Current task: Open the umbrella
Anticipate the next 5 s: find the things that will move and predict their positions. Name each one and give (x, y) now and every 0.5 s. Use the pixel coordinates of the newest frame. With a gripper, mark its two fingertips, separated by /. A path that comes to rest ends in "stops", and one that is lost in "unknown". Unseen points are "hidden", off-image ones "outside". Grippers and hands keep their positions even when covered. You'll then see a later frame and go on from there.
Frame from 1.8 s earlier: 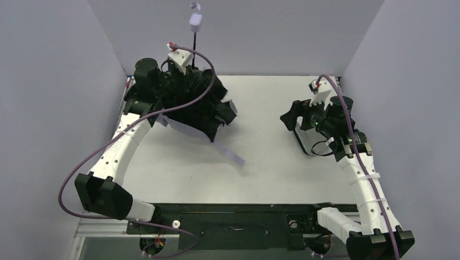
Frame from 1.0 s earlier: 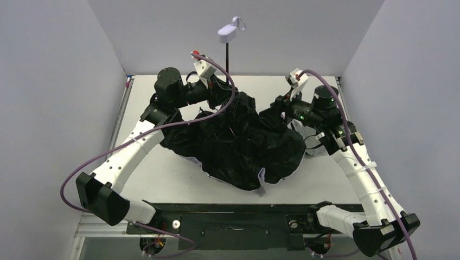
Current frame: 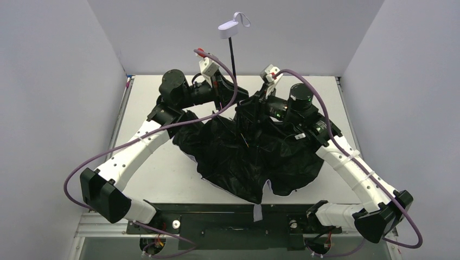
lavender and black umbrella: (249, 149) (245, 148) (241, 145) (238, 144) (240, 141) (234, 151) (233, 153) stops
robot's left gripper: (248, 93)/(249, 94) (246, 95)/(247, 95) (244, 94)/(244, 94) (243, 93)/(243, 94) (242, 93)/(242, 93) (238, 124)/(239, 127) (211, 126)/(218, 141) (205, 144)/(206, 148) (194, 147)/(195, 149) (189, 123)/(196, 136) (218, 121)/(225, 135)
robot's right gripper: (237, 107)/(240, 104) (234, 110)/(235, 109) (232, 112)/(234, 110) (231, 114)/(233, 112) (238, 129)/(242, 123) (257, 139)/(267, 127) (260, 142)/(264, 138) (229, 138)/(231, 137) (239, 141)/(248, 139) (247, 120)/(257, 116) (238, 123)/(248, 111)

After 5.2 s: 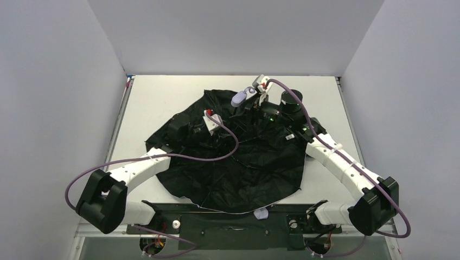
lavender and black umbrella: (229, 152) (230, 152) (231, 149) (229, 142) (226, 134) (218, 126) (208, 120) (192, 102) (173, 82) (169, 76) (175, 76)
robot's left gripper: (226, 123)/(231, 133) (230, 123)/(233, 129) (232, 122)/(233, 124) (230, 109)/(232, 112) (234, 103)/(236, 107) (229, 113)/(229, 114) (221, 114)/(222, 115) (217, 93)/(218, 94) (207, 68)/(207, 69) (205, 68)/(205, 69) (201, 67)/(201, 68)
robot's right gripper: (231, 117)/(239, 106) (228, 97)/(229, 96) (229, 87)/(229, 87) (232, 68)/(232, 68) (239, 58)/(239, 58) (245, 44)/(245, 44) (250, 74)/(259, 65) (268, 98)/(282, 91) (274, 90)/(287, 84) (245, 138)/(253, 127) (250, 158)/(253, 154)

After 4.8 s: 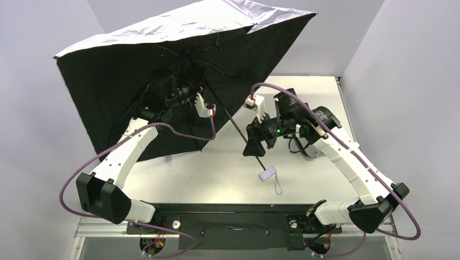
lavender and black umbrella: (173, 77) (181, 75) (181, 77) (183, 82) (183, 81) (181, 78) (171, 78) (153, 78) (170, 56) (158, 50) (155, 45)
robot's left gripper: (204, 68)/(203, 69) (197, 66)/(197, 67) (197, 64)/(197, 65) (192, 65)/(192, 66) (192, 66)/(192, 67) (193, 63)/(193, 64) (187, 48)/(186, 57) (187, 67)/(183, 80) (179, 72)/(187, 92) (184, 55)/(196, 58) (194, 54)/(196, 51)
robot's right gripper: (244, 152)/(250, 143) (257, 161)/(257, 161) (259, 153)/(259, 152) (258, 148)/(259, 147) (259, 147)/(260, 146) (258, 141)/(258, 140) (251, 146)/(251, 145) (237, 139)/(237, 139) (228, 122)/(228, 122) (220, 116)/(220, 116) (216, 118)/(217, 118)

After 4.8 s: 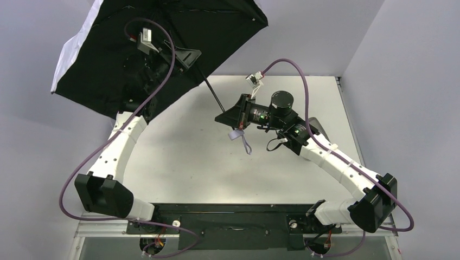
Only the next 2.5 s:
lavender and black umbrella: (153, 47) (158, 41) (190, 67) (222, 99) (223, 115) (224, 116)
robot's left gripper: (191, 56)/(198, 51) (197, 49)/(198, 49) (219, 87)/(220, 86) (220, 110)/(221, 110) (213, 113)/(227, 117) (196, 139)/(209, 154)
robot's right gripper: (216, 118)/(217, 118) (220, 121)/(224, 118) (258, 137)/(271, 125) (271, 162)/(282, 147) (272, 163)/(282, 147) (274, 168)/(284, 152)

